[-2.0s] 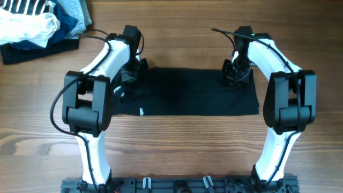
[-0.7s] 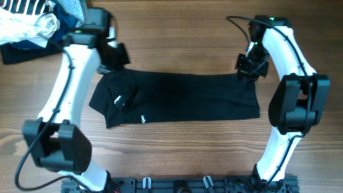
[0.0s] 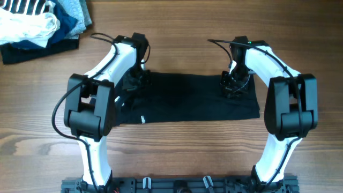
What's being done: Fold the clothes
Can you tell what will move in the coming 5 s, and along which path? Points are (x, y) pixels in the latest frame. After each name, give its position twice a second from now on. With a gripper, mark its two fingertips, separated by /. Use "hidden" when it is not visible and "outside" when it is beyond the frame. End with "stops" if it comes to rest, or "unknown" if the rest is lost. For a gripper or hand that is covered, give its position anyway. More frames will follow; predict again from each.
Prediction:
black shirt: (174, 98) (174, 93) (173, 87) (171, 80) (169, 76) (169, 76) (169, 76) (169, 76) (182, 77) (185, 78) (180, 77)
robot's left gripper: (141, 94)/(142, 94) (126, 93)/(129, 92) (123, 62)/(129, 59) (111, 59)/(127, 53) (101, 61)/(125, 51) (99, 63)/(123, 54) stops
robot's right gripper: (224, 95)/(228, 97) (226, 93)/(230, 95) (225, 67)/(229, 70) (230, 61)/(243, 68) (260, 54)/(283, 64) (250, 68)/(268, 74) (236, 66)/(252, 72) (242, 72)/(243, 73) (259, 78)/(260, 78) (262, 77)/(263, 78) (232, 71)/(233, 71)

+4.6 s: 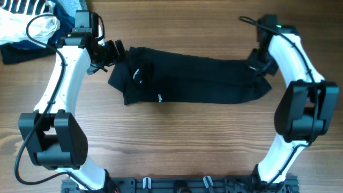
black shirt: (185, 78) (178, 77) (174, 77) (174, 77) (174, 77) (174, 77) (186, 78) (198, 79) (196, 78) (191, 77) (190, 77)
robot's right gripper: (258, 72)/(259, 72) (229, 71)/(230, 71) (207, 73)/(227, 79) (216, 63)/(239, 71) (234, 68)/(254, 76) (225, 78)/(230, 81) (237, 81)/(237, 81) (261, 79)/(262, 80) (252, 77)/(253, 77) (220, 75)/(228, 76) (203, 73)/(228, 78)

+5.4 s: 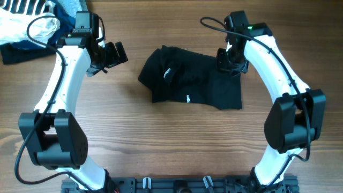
robot's left gripper: (100, 68)/(124, 58) (100, 68)/(124, 58) (100, 68)/(124, 58) (100, 68)/(124, 59) (100, 68)/(124, 58) (100, 68)/(124, 58) (108, 62)/(131, 55) (118, 69)/(134, 60) (138, 69)/(152, 63) (152, 78)/(167, 74) (152, 80)/(168, 75)
robot's right gripper: (223, 71)/(225, 71) (224, 74)/(225, 74) (214, 69)/(216, 70) (216, 69)/(220, 70) (213, 81)/(216, 81) (212, 92)/(212, 92) (215, 58)/(239, 64) stops

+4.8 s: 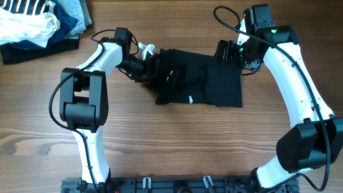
black shirt: (195, 78) (195, 78) (195, 78) (195, 78) (196, 78) (201, 81) (189, 79) (167, 75) (169, 72) (179, 71) (181, 70)
robot's left gripper: (153, 79)/(168, 75) (136, 78)/(154, 70) (139, 77)/(158, 70) (152, 80)/(170, 77) (153, 80)/(171, 79) (166, 83)/(167, 83) (153, 81)/(153, 81) (124, 77)/(125, 77) (148, 68)/(149, 68) (170, 63)/(171, 63) (175, 62)/(181, 63)
robot's right gripper: (215, 58)/(240, 64) (215, 58)/(240, 64) (215, 58)/(240, 64) (215, 58)/(240, 64) (215, 58)/(240, 64) (215, 58)/(240, 64) (215, 58)/(240, 63) (215, 52)/(239, 57) (197, 70)/(215, 73) (190, 74)/(208, 76) (190, 74)/(208, 76)

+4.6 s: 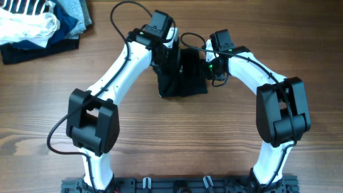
robot's left gripper: (175, 62)/(176, 62) (176, 62)/(181, 62) (172, 57)/(188, 58) (127, 58)/(149, 52) (155, 65)/(174, 62) (173, 68)/(183, 68) (189, 69)/(196, 70) (189, 68)/(200, 69) (130, 56)/(147, 49) (131, 62)/(149, 54) (130, 62)/(149, 54)
robot's right gripper: (190, 74)/(208, 76) (190, 74)/(208, 76) (210, 67)/(229, 74) (219, 49)/(242, 56) (219, 50)/(242, 58) (219, 51)/(242, 58) (220, 50)/(243, 57) (221, 48)/(243, 55) (205, 44)/(226, 48) (185, 62)/(198, 62) (199, 59)/(199, 59)

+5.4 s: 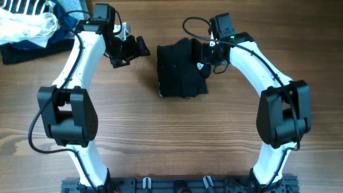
robot's right gripper: (207, 58)/(208, 58) (208, 72)/(216, 73) (214, 33)/(214, 33) (176, 50)/(176, 50) (196, 51)/(196, 51) (212, 30)/(213, 30) (180, 45)/(180, 45) (193, 58)/(193, 58) (204, 54)/(204, 54) (200, 30)/(200, 30) (184, 51)/(185, 51)

